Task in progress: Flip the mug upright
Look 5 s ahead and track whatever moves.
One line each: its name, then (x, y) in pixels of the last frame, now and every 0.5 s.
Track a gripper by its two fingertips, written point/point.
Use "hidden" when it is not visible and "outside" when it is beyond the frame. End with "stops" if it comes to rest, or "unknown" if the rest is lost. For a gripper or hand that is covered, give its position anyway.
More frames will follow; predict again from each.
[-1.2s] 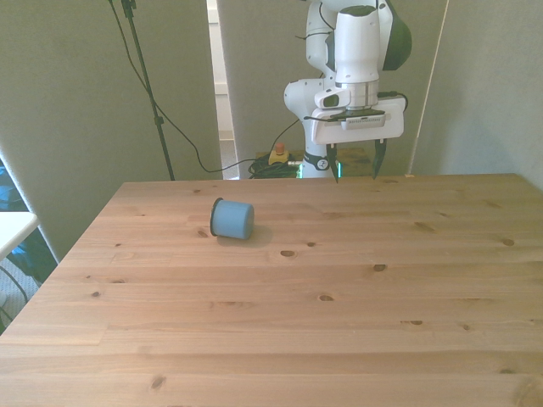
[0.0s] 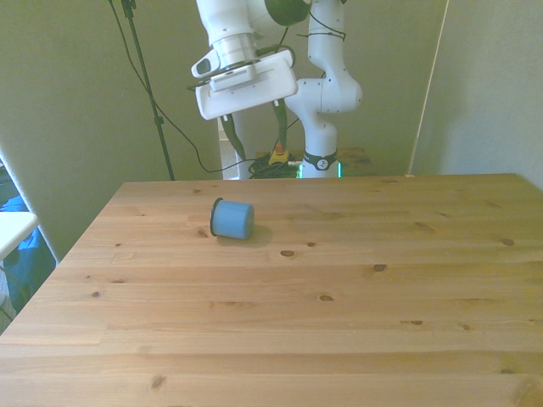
blue enamel mug: (232, 219) (232, 219) (232, 219) (232, 219) (232, 219) (232, 219) (237, 220) (237, 220) (240, 220) stops
gripper: (242, 158)/(277, 149) (193, 179)/(224, 171) (192, 197)/(221, 188) (210, 211)/(238, 198) (225, 219)/(252, 205) (229, 210)/(254, 191) (234, 218)/(259, 196) (236, 218)/(260, 195) (239, 216)/(258, 197) (244, 211)/(254, 202) (252, 208)/(253, 208)

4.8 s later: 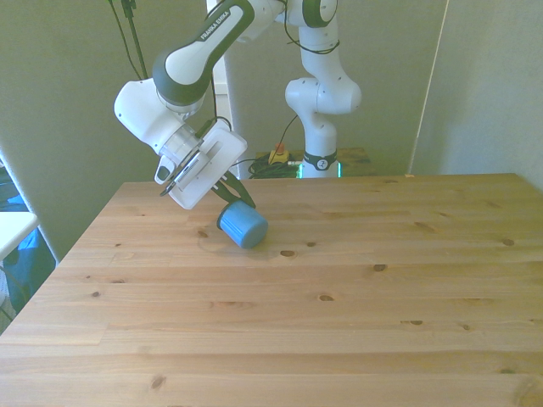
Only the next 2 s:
blue enamel mug: (243, 224) (243, 220) (249, 229) (254, 238) (251, 248)
gripper: (250, 208)/(252, 206) (255, 207)/(255, 207) (272, 219)/(272, 219) (274, 232)/(274, 232) (270, 247)/(270, 247)

